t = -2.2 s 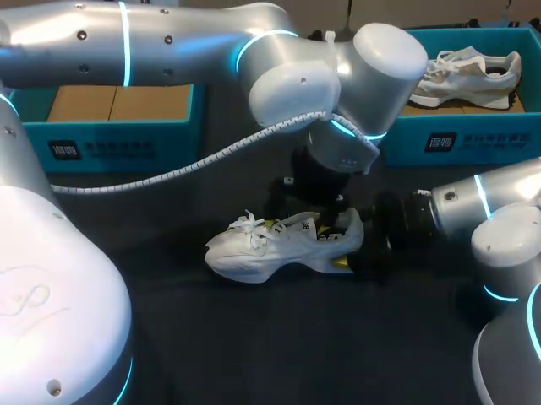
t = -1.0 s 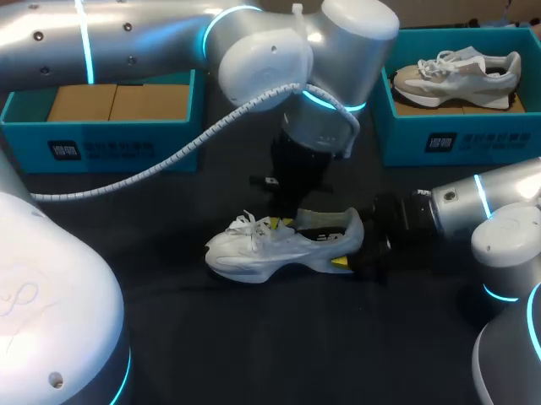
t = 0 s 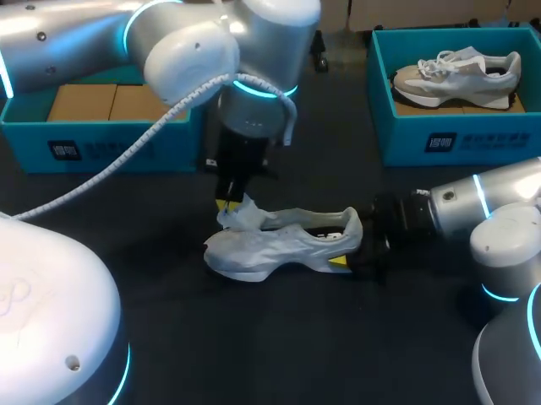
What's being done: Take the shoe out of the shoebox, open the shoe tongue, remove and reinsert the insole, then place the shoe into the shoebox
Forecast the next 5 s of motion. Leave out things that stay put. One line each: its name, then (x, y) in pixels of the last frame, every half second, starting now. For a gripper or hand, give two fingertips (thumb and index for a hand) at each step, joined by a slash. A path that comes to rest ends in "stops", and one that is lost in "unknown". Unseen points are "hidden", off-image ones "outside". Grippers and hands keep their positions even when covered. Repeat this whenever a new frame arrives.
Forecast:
human hand on the right: outside outside outside (276, 160)/(263, 187) (262, 158)/(249, 172) (257, 157)/(245, 168) (259, 154)/(248, 163) (262, 146)/(252, 154) (265, 138)/(254, 146) (267, 130)/(255, 138) (270, 120)/(257, 127)
robot's left gripper: (224, 207)/(226, 208) (211, 224)/(213, 224) (206, 237)/(214, 238) (192, 228)/(232, 235) (191, 219)/(235, 231) (199, 208)/(237, 229) (207, 196)/(241, 222) (230, 198)/(243, 212) (250, 198)/(251, 200) (240, 182)/(258, 206) (240, 166)/(266, 198)

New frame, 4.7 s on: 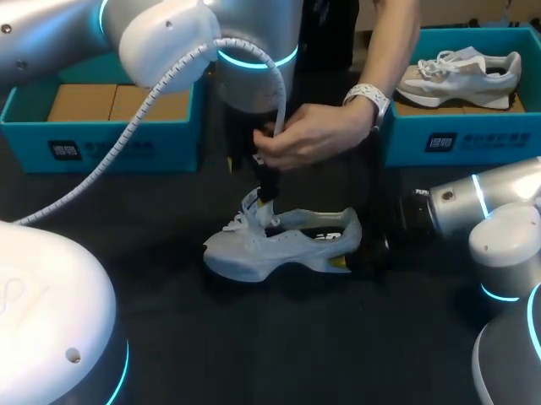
human hand on the left: outside outside outside outside outside outside (227, 8)/(217, 19) (225, 13)/(216, 29) (222, 19)/(216, 40) (217, 24)/(211, 46) (209, 21)/(200, 35)
human hand on the right: (268, 127)/(255, 134) (274, 119)/(263, 126) (357, 112)/(363, 122) (411, 137)/(425, 145) (413, 185)/(423, 188) (415, 196)/(423, 197) (412, 196)/(423, 198) (412, 195)/(423, 198) (412, 196)/(422, 198) (360, 145)/(374, 155) (314, 13)/(322, 30)
robot's left gripper: (238, 171)/(263, 203) (245, 165)/(270, 198) (267, 171)/(281, 195) (288, 192)/(288, 193) (288, 192)/(289, 192) (302, 201)/(302, 202) (313, 209)/(313, 209) (317, 220)/(317, 220) (309, 234)/(309, 234) stops

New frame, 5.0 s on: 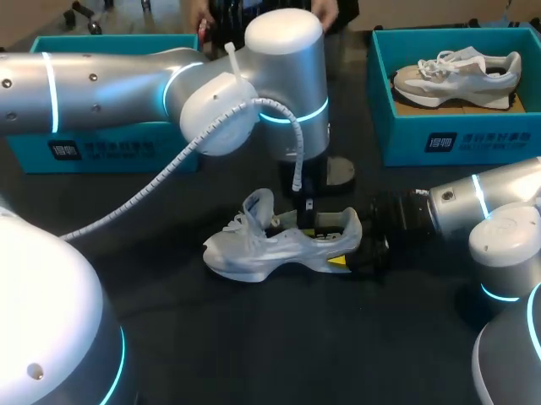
blue and black insole: (294, 242) (294, 242) (294, 242) (294, 242) (294, 242) (294, 242) (294, 242) (294, 240) (293, 235) (293, 228) (297, 224)
robot's left gripper: (309, 232)/(309, 233) (311, 231)/(311, 232) (314, 233)/(314, 234) (310, 240)/(310, 241) (309, 239)/(307, 253) (311, 238)/(309, 255) (307, 247)/(306, 252) (305, 242)/(305, 243) (300, 230)/(300, 231) (293, 218)/(293, 219) (307, 210)/(307, 211)

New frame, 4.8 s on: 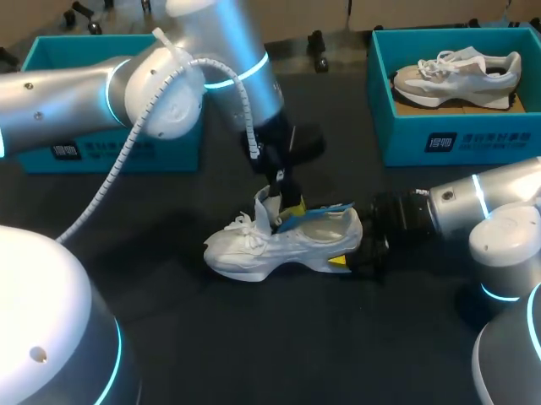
blue and black insole: (293, 224) (302, 223) (309, 223) (309, 224) (309, 224) (309, 224) (315, 218) (323, 204) (331, 183) (329, 172) (334, 160)
robot's left gripper: (300, 213)/(300, 214) (315, 209)/(315, 210) (325, 214)/(325, 214) (327, 206)/(326, 226) (332, 206)/(329, 237) (338, 211)/(337, 232) (338, 217)/(338, 219) (350, 196)/(351, 198) (362, 167)/(363, 169) (353, 149)/(354, 150) (355, 146)/(355, 147)

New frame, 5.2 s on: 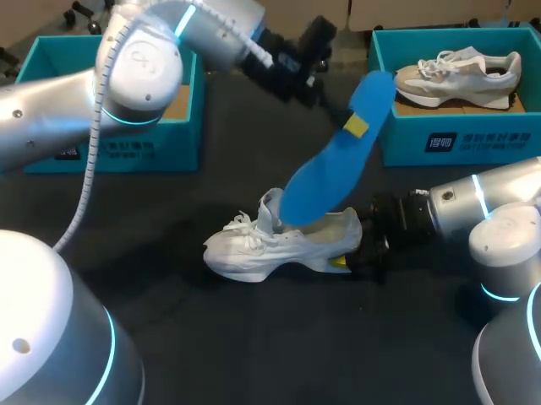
blue and black insole: (337, 154) (334, 131) (330, 108) (339, 111) (330, 121) (327, 119) (323, 116) (315, 127) (307, 137) (300, 145) (301, 146)
robot's left gripper: (363, 130)/(364, 130) (356, 97)/(357, 97) (350, 71)/(351, 71) (352, 64)/(353, 63) (346, 74)/(346, 73) (344, 75)/(345, 74) (335, 70)/(336, 68) (295, 65)/(295, 64) (295, 86)/(296, 85) (310, 94)/(310, 93) (310, 94)/(310, 93)

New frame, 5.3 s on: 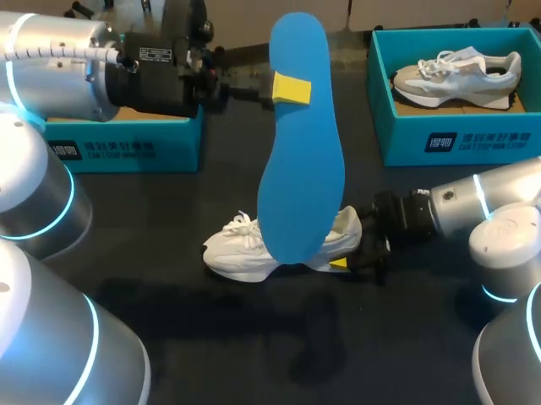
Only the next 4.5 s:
robot's right gripper: (332, 264)/(330, 229) (335, 263)/(335, 228) (346, 253)/(346, 218) (344, 242)/(345, 206) (344, 240)/(345, 203) (340, 235)/(341, 196) (334, 233)/(336, 195) (330, 234)/(334, 196) (329, 234)/(333, 196) (327, 235)/(329, 198)

